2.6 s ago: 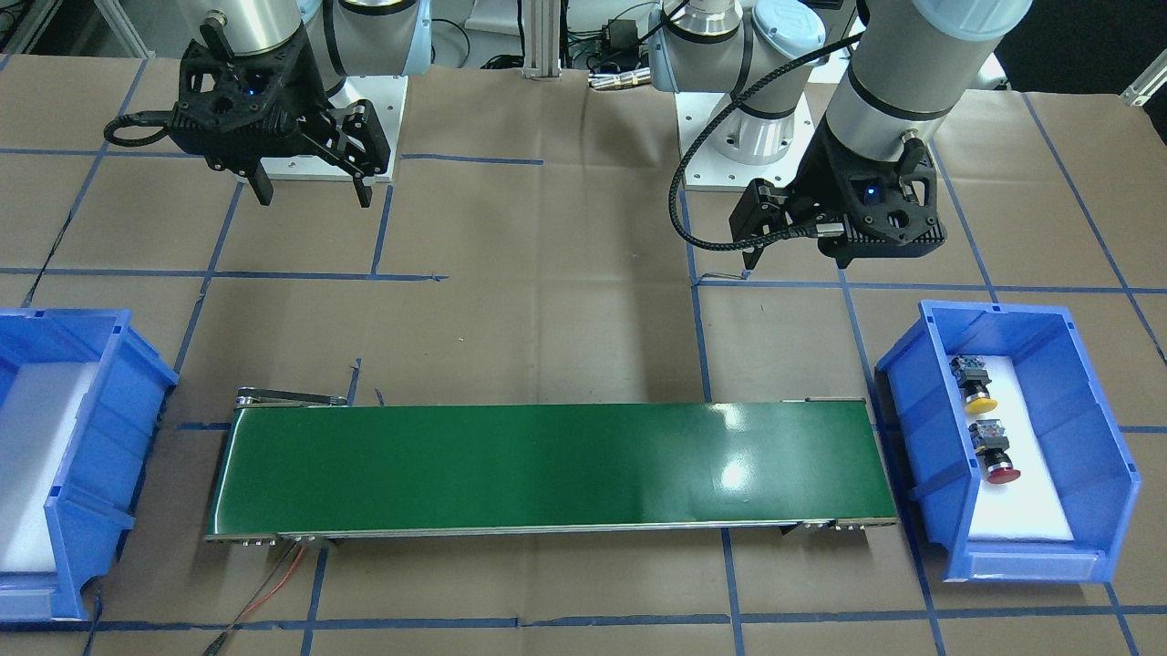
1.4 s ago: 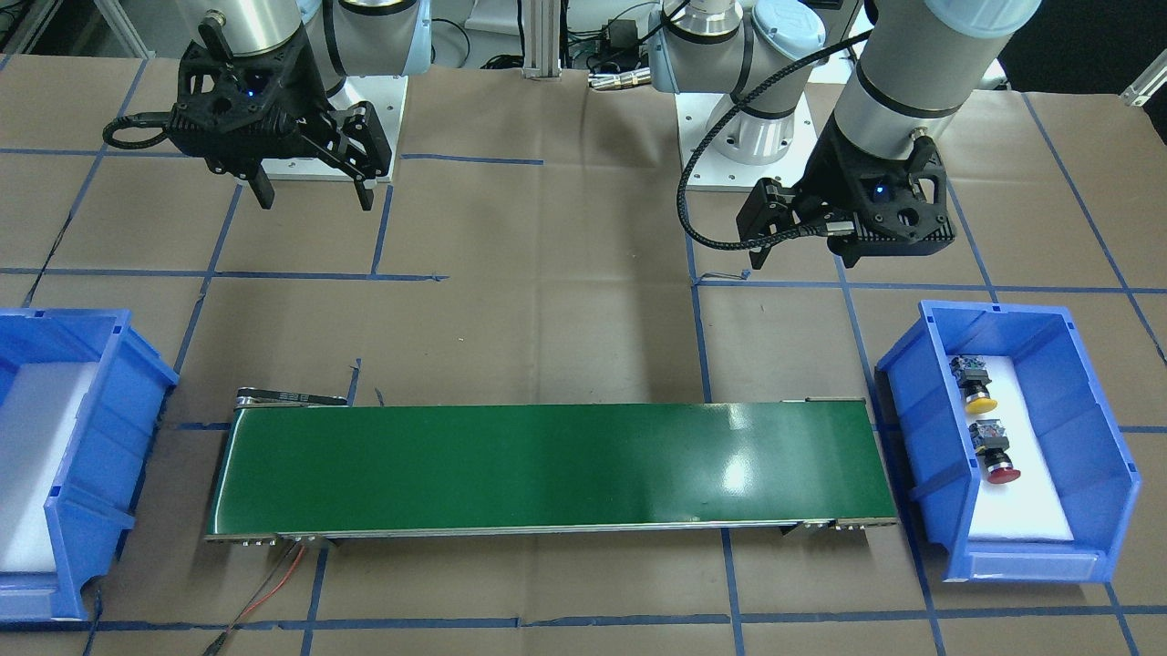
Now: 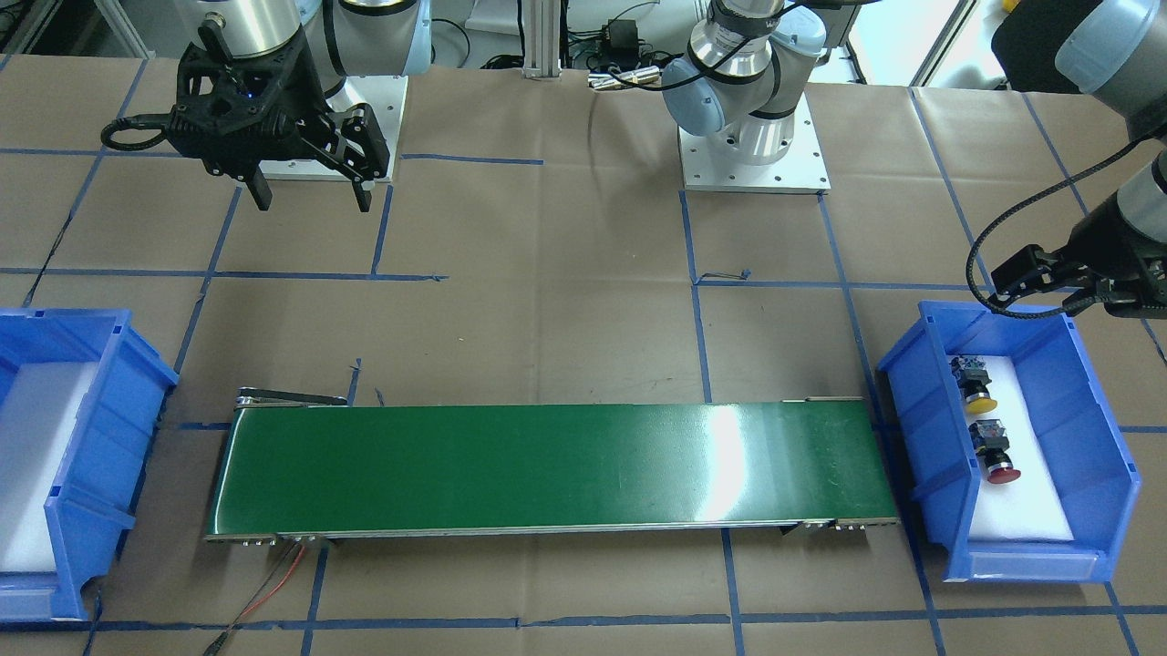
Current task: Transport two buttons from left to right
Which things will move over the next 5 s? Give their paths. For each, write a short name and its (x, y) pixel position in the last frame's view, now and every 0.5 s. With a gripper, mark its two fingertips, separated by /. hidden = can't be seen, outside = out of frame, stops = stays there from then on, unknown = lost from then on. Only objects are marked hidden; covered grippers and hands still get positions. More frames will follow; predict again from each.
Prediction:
yellow push button: (974, 384) (974, 384) (974, 384) (974, 384) (974, 384) (995, 376) (1042, 359) (1039, 372) (930, 404) (857, 428) (795, 450)
robot's left gripper: (1062, 310)/(993, 307) (1049, 358)/(984, 356) (1016, 380)/(955, 379) (1005, 381)/(946, 381) (995, 383)/(946, 384) (992, 386)/(965, 387) (1044, 365)/(1015, 365) (1053, 377)/(1021, 376) (940, 404)/(908, 407) (833, 431)/(801, 436) (794, 443)/(763, 447)

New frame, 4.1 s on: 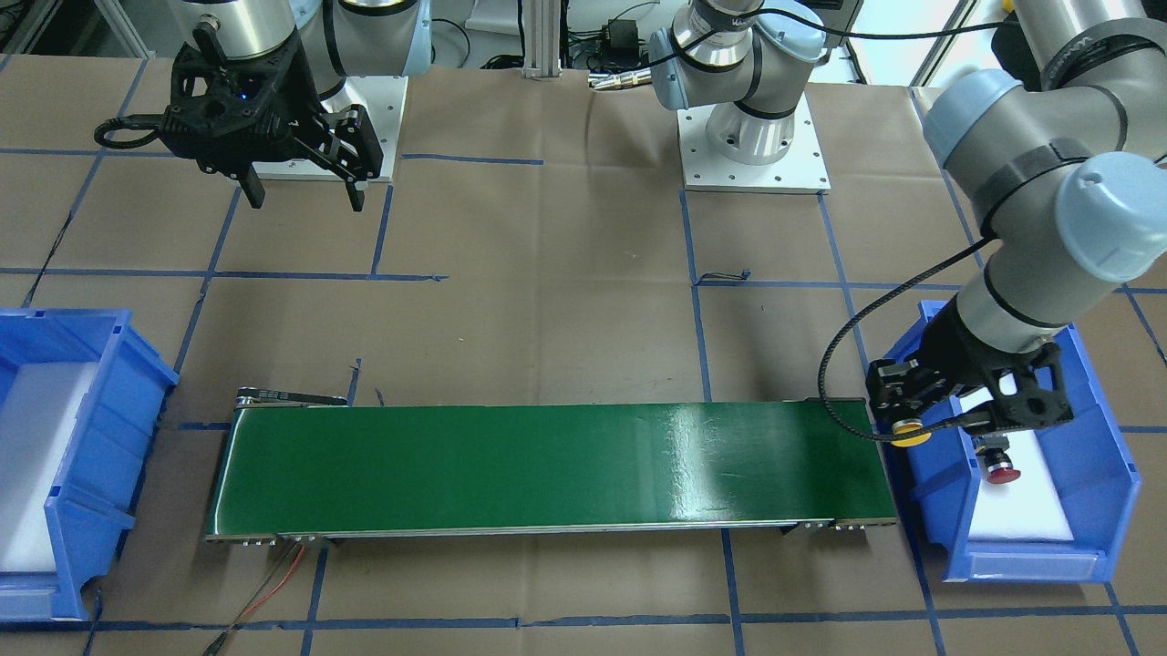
yellow push button: (903, 412) (841, 434) (780, 456) (768, 458) (756, 461) (740, 461) (722, 461) (705, 462) (687, 463) (670, 463) (653, 463)
robot's left gripper: (908, 408)/(876, 411) (816, 440)/(785, 445) (793, 446)/(763, 450) (808, 454)/(763, 461) (852, 427)/(779, 438) (898, 373)/(817, 382) (1012, 376)/(935, 380) (1094, 375)/(1021, 374) (1084, 407)/(1015, 407) (1059, 431)/(993, 431) (1034, 443)/(971, 444)

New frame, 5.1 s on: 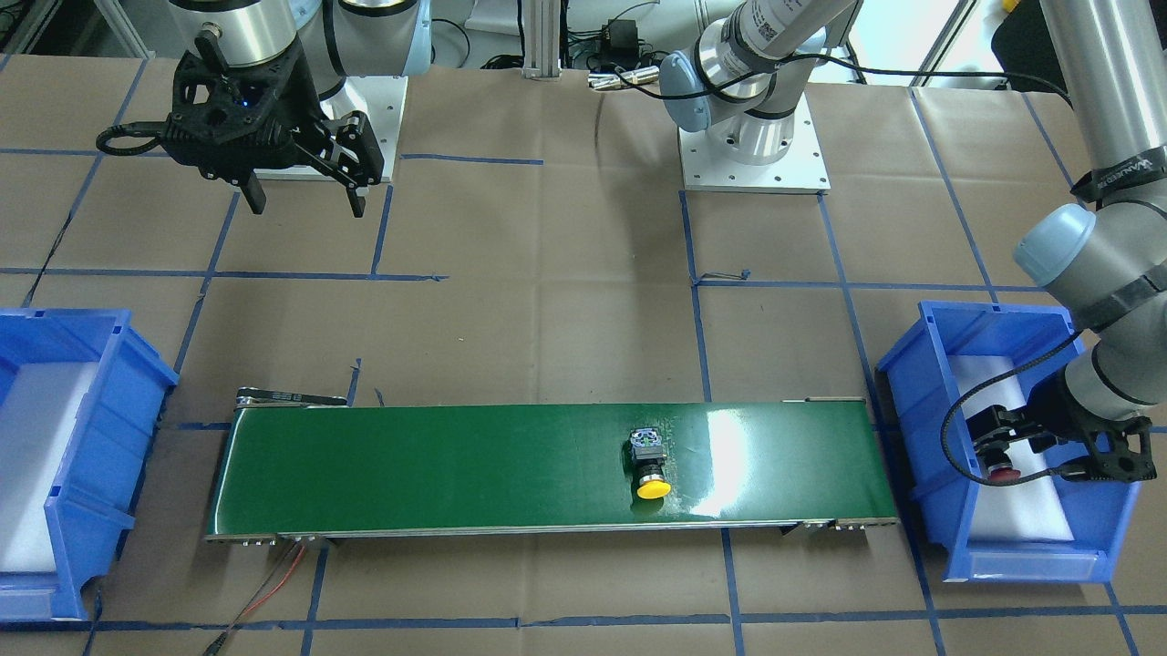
yellow push button: (649, 463) (631, 464) (613, 465) (596, 465) (578, 465) (558, 465) (538, 466) (518, 466) (499, 466) (480, 466) (460, 467)
red push button: (994, 452) (994, 452) (1015, 441) (1051, 422) (1085, 403) (983, 412) (880, 420) (842, 434) (826, 448) (810, 454) (792, 456)
robot's left gripper: (1030, 446)/(967, 446) (1021, 450)/(962, 451) (1014, 456)/(986, 457) (1037, 445)/(1010, 446) (1091, 411)/(1059, 410) (1004, 415)/(969, 414) (875, 417)/(842, 417) (850, 432)/(819, 432) (837, 454)/(808, 453) (842, 456)/(802, 458) (887, 446)/(812, 450)
robot's right gripper: (357, 213)/(267, 210) (357, 214)/(267, 210) (357, 213)/(266, 210) (357, 213)/(266, 210) (356, 213)/(265, 210) (356, 213)/(265, 210) (357, 214)/(267, 211) (358, 215)/(268, 212) (360, 220)/(271, 217) (364, 239)/(276, 236) (367, 285)/(280, 283)

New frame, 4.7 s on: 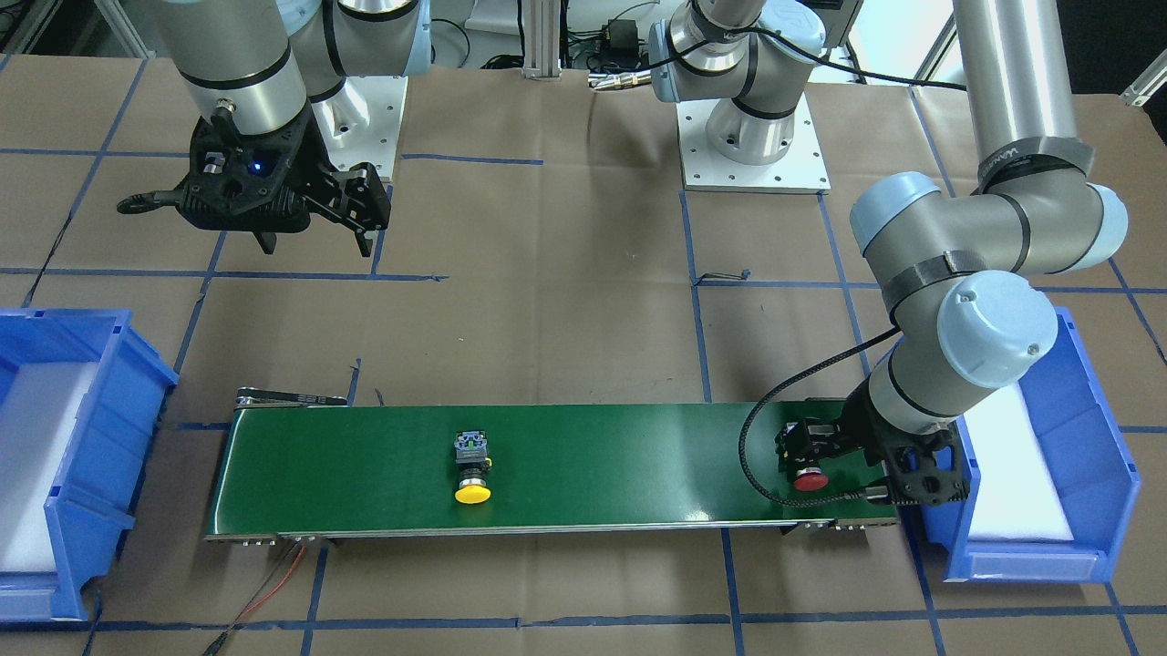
yellow push button: (472, 466) (452, 467) (432, 468) (412, 469) (392, 469) (373, 470) (269, 451) (154, 430) (38, 408) (4, 374) (27, 382)
red push button: (804, 456) (785, 456) (766, 457) (747, 457) (728, 457) (710, 457) (691, 458) (673, 458) (654, 459) (636, 459) (617, 460)
robot's left gripper: (864, 458)/(802, 461) (894, 413)/(815, 416) (851, 319)/(767, 322) (821, 276)/(737, 277) (832, 263)/(750, 266) (841, 263)/(760, 267) stops
robot's right gripper: (365, 253)/(278, 250) (368, 314)/(281, 312) (379, 398)/(293, 398) (407, 437)/(326, 440) (415, 440)/(339, 443) (397, 448)/(322, 447) (392, 453)/(328, 452) (324, 457)/(289, 456) (114, 398)/(71, 397) outside (53, 383)/(17, 386)

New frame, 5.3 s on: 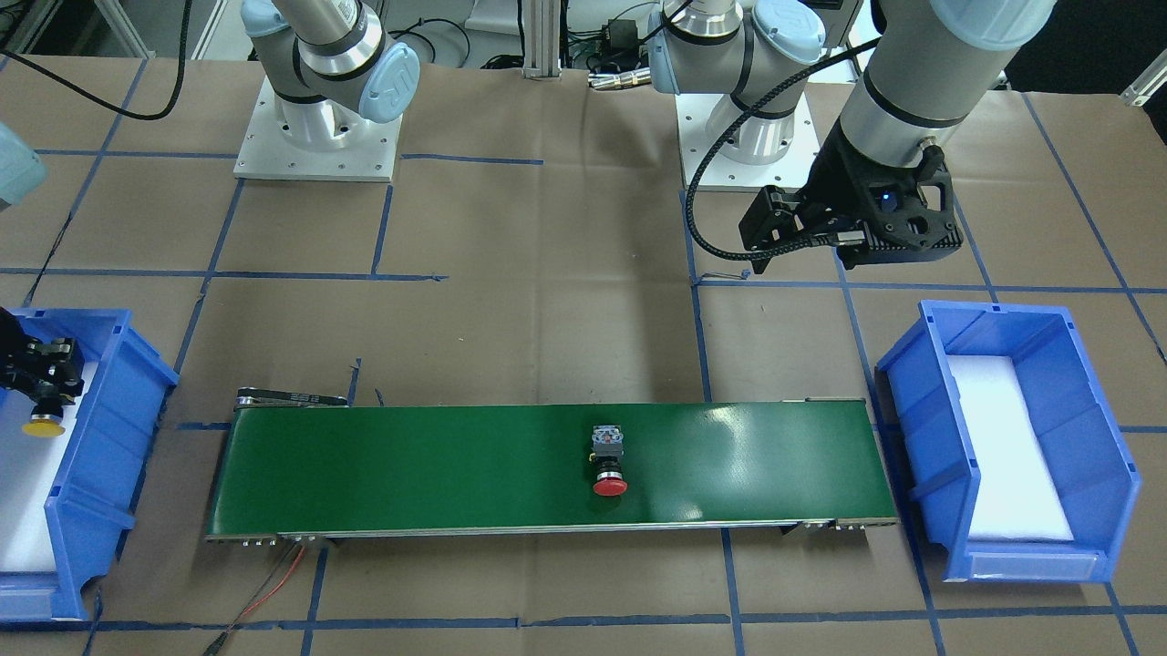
red push button: (607, 461) (589, 461) (571, 461) (551, 462) (532, 463) (512, 463) (492, 463) (473, 463) (455, 464) (436, 465) (417, 465)
robot's right gripper: (76, 390)/(42, 393) (85, 396)/(52, 399) (98, 392)/(26, 397) (62, 387)/outside outside (41, 317)/outside (178, 325)/(85, 320) (272, 360)/(177, 361) (323, 379)/(237, 383) (336, 398)/(254, 402) (342, 413)/(263, 417)

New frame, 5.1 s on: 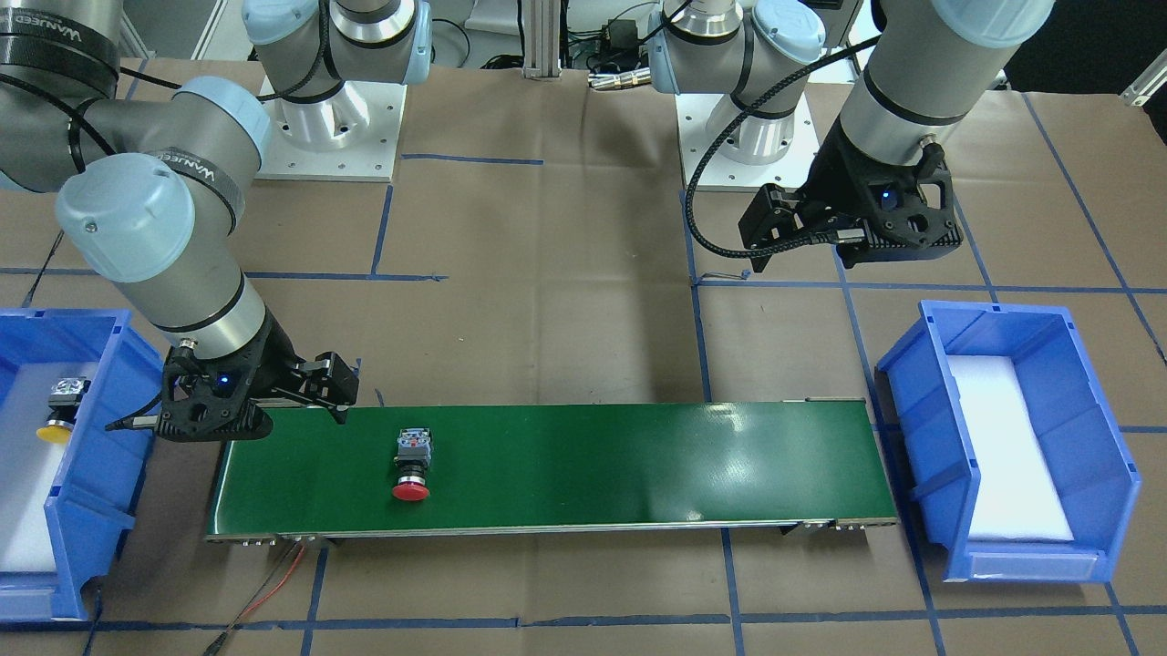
red push button: (412, 465) (393, 465) (374, 466) (355, 467) (340, 469) (324, 472) (269, 466) (142, 450) (96, 468) (50, 487) (5, 505)
robot's right gripper: (342, 416)/(263, 419) (343, 421)/(264, 424) (347, 427)/(270, 431) (354, 442)/(278, 445) (362, 452)/(289, 454) (357, 463)/(295, 465) (315, 470)/(282, 472) (139, 446)/(98, 447) outside outside (15, 509)/outside

